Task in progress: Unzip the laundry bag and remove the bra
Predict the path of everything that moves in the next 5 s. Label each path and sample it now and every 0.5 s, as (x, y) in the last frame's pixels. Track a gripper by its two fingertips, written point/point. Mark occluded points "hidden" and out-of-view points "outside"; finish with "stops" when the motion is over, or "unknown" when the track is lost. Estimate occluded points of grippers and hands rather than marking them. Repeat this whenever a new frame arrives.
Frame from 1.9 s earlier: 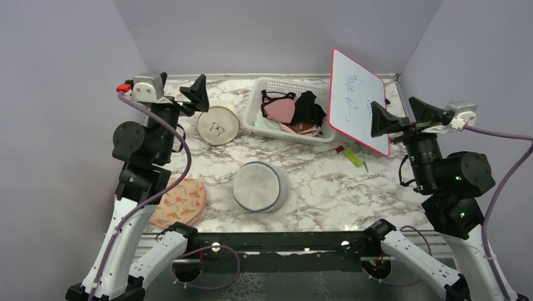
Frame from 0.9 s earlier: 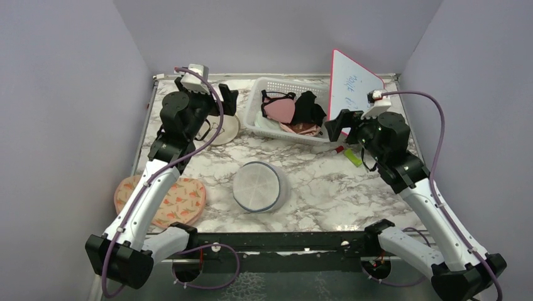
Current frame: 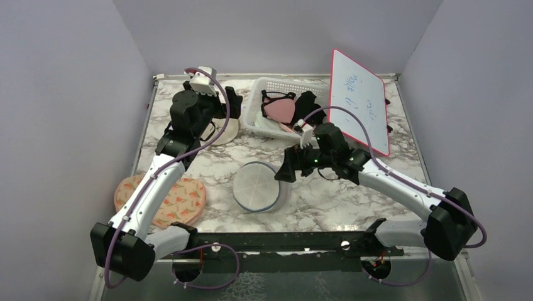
robot's left gripper: (214, 92)/(242, 96) (215, 96)/(242, 99) (220, 98)/(247, 100) (228, 131)/(252, 136) (252, 157)/(269, 163) (258, 162)/(272, 168) (258, 164)/(271, 169) (262, 164)/(267, 167) (253, 164)/(255, 164) (245, 167)/(245, 166) (245, 168)/(245, 167)
robot's right gripper: (275, 176)/(290, 168) (271, 178)/(283, 173) (270, 163)/(277, 158) (272, 159)/(286, 148) (286, 180)/(301, 170) (279, 199)/(286, 196) (274, 172)/(278, 171) (277, 159)/(283, 156) (285, 175)/(297, 169) (272, 193)/(280, 192) (269, 190)/(273, 193)

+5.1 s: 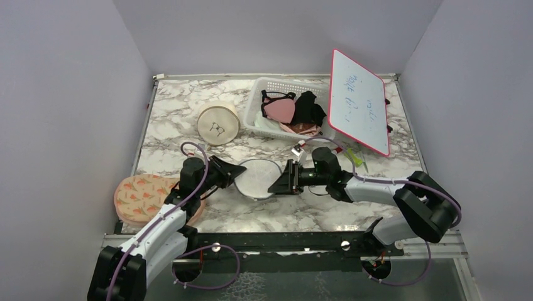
white mesh laundry bag: (259, 180) (266, 165) (274, 167) (273, 166) (272, 165) (277, 165) stops
robot's left gripper: (245, 169)/(245, 167) (232, 159)/(250, 151) (249, 152)/(269, 167) (274, 177)/(277, 195) (274, 181)/(275, 189) (277, 170)/(277, 173) (275, 166)/(276, 168) (276, 168)/(278, 170) stops
robot's right gripper: (269, 190)/(272, 192) (281, 168)/(282, 168) (289, 172)/(289, 172) (288, 171)/(289, 171) (288, 170)/(288, 170) (290, 163)/(298, 162) (309, 153)/(322, 147) (286, 187)/(292, 174) (279, 178)/(286, 169) (281, 174)/(289, 166) (281, 171)/(291, 163)

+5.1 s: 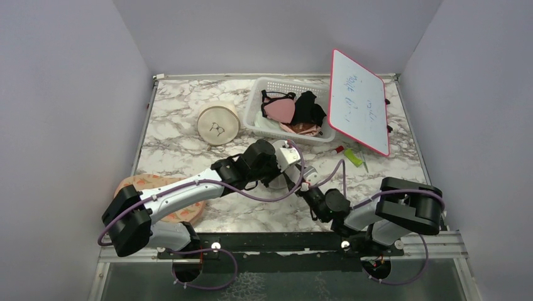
robot's right gripper: (282, 169)/(293, 162) (292, 166)/(297, 162) (288, 175)/(292, 171) (286, 175)/(291, 169) (285, 172)/(288, 167) (283, 170)/(285, 168) (288, 167)/(289, 166) (296, 161)/(297, 160) (298, 157)/(299, 157) (294, 162)/(295, 162) (296, 169)/(297, 168)

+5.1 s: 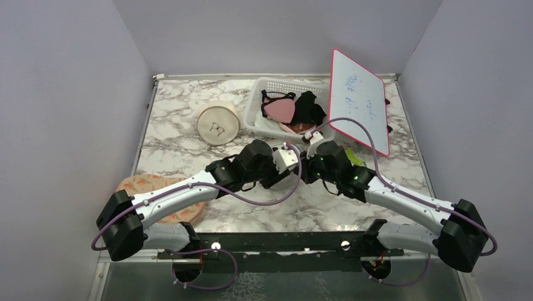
robot's right gripper: (294, 171)/(295, 170) (285, 180)/(286, 179) (287, 176)/(288, 176) (300, 161)/(301, 160) (298, 162)/(298, 162) (287, 173)/(288, 172) (287, 173)/(287, 173) (297, 163)/(297, 162) (297, 162)/(298, 161) (290, 170)/(290, 170) (288, 171)/(288, 170)

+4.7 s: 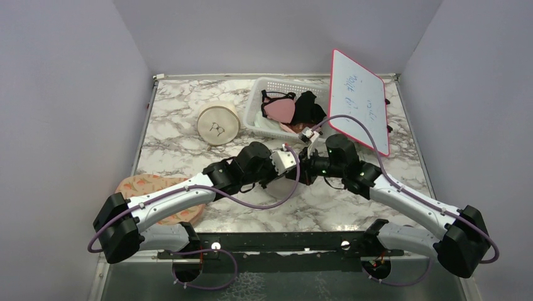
white mesh laundry bag: (279, 173) (281, 175) (281, 175) (280, 176) (279, 178) (280, 179) (280, 179) (277, 182) stops
robot's left gripper: (279, 170)/(280, 173) (278, 168)/(279, 170) (279, 167)/(280, 169) (277, 167)/(281, 175) (277, 168)/(279, 171) (276, 166)/(277, 168) (273, 160)/(279, 171) (274, 163)/(278, 171) (275, 165)/(276, 167) (274, 163)/(277, 167) (273, 161)/(278, 171)
robot's right gripper: (286, 175)/(287, 174) (293, 166)/(294, 166) (300, 161)/(301, 160) (295, 167)/(295, 166) (284, 177)/(284, 176) (296, 160)/(297, 160) (296, 162)/(297, 161) (284, 176)/(284, 176) (288, 168)/(288, 168) (296, 164)/(297, 163) (286, 175)/(287, 175)

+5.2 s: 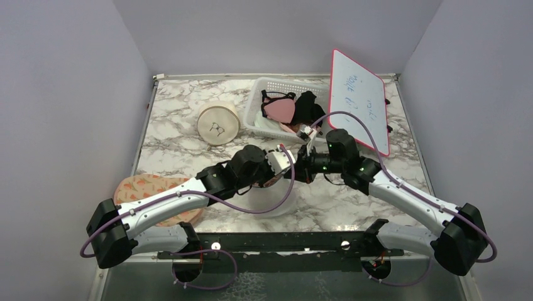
robot's left gripper: (274, 164)/(277, 168) (272, 163)/(273, 165) (272, 162)/(273, 164) (272, 162)/(273, 164) (272, 162)/(273, 164) (260, 147)/(272, 164) (256, 145)/(271, 162) (255, 145)/(274, 166) (250, 162)/(271, 172) (260, 172)/(262, 173) (248, 165)/(263, 169)
robot's right gripper: (284, 176)/(284, 175) (287, 167)/(288, 166) (286, 161)/(287, 160) (285, 165)/(293, 150) (274, 165)/(275, 155) (277, 158)/(278, 157) (279, 152)/(290, 153) (294, 155)/(307, 150) (295, 160)/(307, 153) (295, 164)/(307, 157) (289, 167)/(299, 160)

